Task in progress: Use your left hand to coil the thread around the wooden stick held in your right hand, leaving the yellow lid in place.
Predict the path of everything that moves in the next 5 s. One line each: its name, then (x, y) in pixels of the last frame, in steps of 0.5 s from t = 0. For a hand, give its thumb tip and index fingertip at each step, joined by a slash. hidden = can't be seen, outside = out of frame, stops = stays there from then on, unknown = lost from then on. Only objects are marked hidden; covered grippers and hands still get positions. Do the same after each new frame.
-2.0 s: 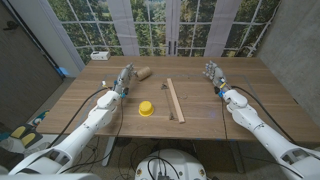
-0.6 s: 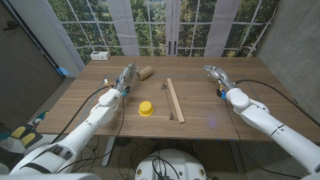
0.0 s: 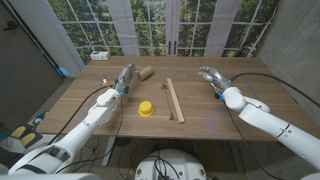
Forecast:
right robot hand: (198, 73)/(200, 68) (195, 77)/(197, 71) (193, 81)/(195, 74) (190, 86)/(192, 79) (187, 91)/(189, 84) (183, 94)/(186, 87) (179, 98)/(183, 91) (176, 101)/(180, 94) (174, 102)/(179, 96) (173, 104)/(179, 98) (176, 105)/(180, 98)

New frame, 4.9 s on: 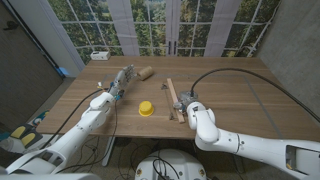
wooden hanger with metal clips: (174, 100) (178, 98) (181, 96) (184, 94) (187, 94) (185, 91) (184, 88) (184, 87) (184, 85) stops
right robot hand: (174, 105)/(179, 99) (182, 104)/(183, 96) (184, 102)/(186, 95) (186, 100)/(189, 93) (188, 100)/(192, 92) (188, 98)/(193, 90) (188, 96)/(193, 88) (189, 95)/(193, 87) (189, 93)/(194, 86) stops

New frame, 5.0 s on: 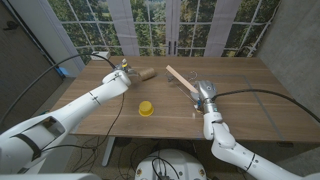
left robot hand: (138, 73)/(133, 67) (141, 72)/(137, 67) (143, 72)/(140, 68) (144, 73)/(142, 68) (145, 74)/(143, 68) (146, 74)/(145, 68) (147, 74)/(146, 68) (149, 74)/(146, 67) (150, 72)/(146, 67) stops

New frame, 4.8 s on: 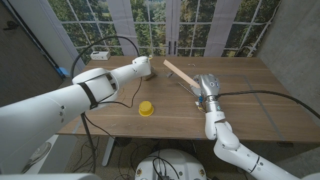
spool of brown twine: (149, 73) (149, 73) (149, 73) (150, 70) (151, 60) (156, 51) (161, 41) (170, 37) (177, 36) (178, 38) (173, 40)
wooden hanger with metal clips: (186, 80) (186, 80) (186, 80) (187, 80) (186, 82) (183, 82) (180, 81) (174, 76) (170, 72) (171, 70) (177, 65)
left robot hand: (152, 73)/(146, 68) (152, 73)/(147, 68) (152, 73)/(147, 68) (155, 68)/(149, 64) (156, 59)/(151, 52) (161, 48)/(155, 42) (167, 38)/(160, 31) (175, 33)/(167, 27) (181, 32)/(173, 26) (181, 33)/(175, 27) (176, 36)/(171, 29)
right robot hand: (191, 87)/(194, 79) (191, 87)/(195, 79) (191, 87)/(195, 79) (192, 87)/(196, 80) (191, 89)/(195, 82) (188, 89)/(192, 82) (185, 89)/(189, 82) (180, 84)/(183, 77) (175, 80)/(178, 73) (176, 78)/(179, 71) (181, 73)/(185, 66)

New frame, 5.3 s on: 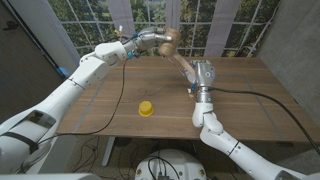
spool of brown twine: (170, 42) (163, 45) (159, 48) (155, 49) (152, 49) (148, 47) (147, 45) (150, 41) (155, 33) (158, 28) (160, 22)
wooden hanger with metal clips: (182, 61) (188, 53) (192, 50) (192, 48) (187, 48) (182, 49) (176, 53) (170, 58) (167, 63) (164, 68) (165, 70)
left robot hand: (172, 39)/(167, 31) (165, 42)/(159, 35) (161, 45)/(154, 39) (156, 46)/(150, 42) (152, 46)/(146, 43) (148, 44)/(142, 42) (147, 41)/(141, 40) (149, 36)/(143, 36) (155, 29)/(148, 28) (159, 22)/(152, 21) (161, 16)/(154, 13)
right robot hand: (185, 70)/(190, 63) (192, 65)/(197, 59) (197, 63)/(202, 58) (196, 62)/(201, 57) (191, 61)/(197, 56) (188, 63)/(193, 56) (184, 67)/(190, 59) (180, 71)/(184, 63) (177, 76)/(181, 67) (175, 79)/(178, 70) (174, 79)/(176, 71)

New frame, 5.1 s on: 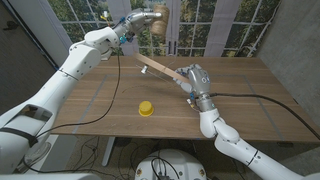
spool of brown twine: (160, 21) (166, 21) (168, 27) (166, 36) (161, 46) (159, 55) (157, 59) (156, 61) (154, 65) (150, 67) (145, 66)
wooden hanger with metal clips: (165, 70) (165, 69) (168, 65) (171, 62) (176, 59) (177, 55) (178, 54) (180, 53) (181, 54) (180, 54) (176, 53)
left robot hand: (162, 15)/(154, 11) (169, 16)/(161, 9) (170, 22)/(163, 13) (167, 31)/(160, 22) (162, 43)/(155, 33) (159, 53)/(153, 45) (156, 56)/(150, 52) (153, 58)/(148, 58) (150, 61)/(147, 63) (146, 63)/(144, 65) (141, 61)/(138, 64)
right robot hand: (174, 78)/(176, 71) (174, 77)/(175, 69) (176, 74)/(179, 67) (179, 71)/(182, 64) (182, 68)/(185, 61) (184, 65)/(188, 58) (186, 65)/(190, 58) (187, 64)/(191, 57) (188, 64)/(192, 57) (188, 64)/(192, 57) (184, 63)/(189, 56)

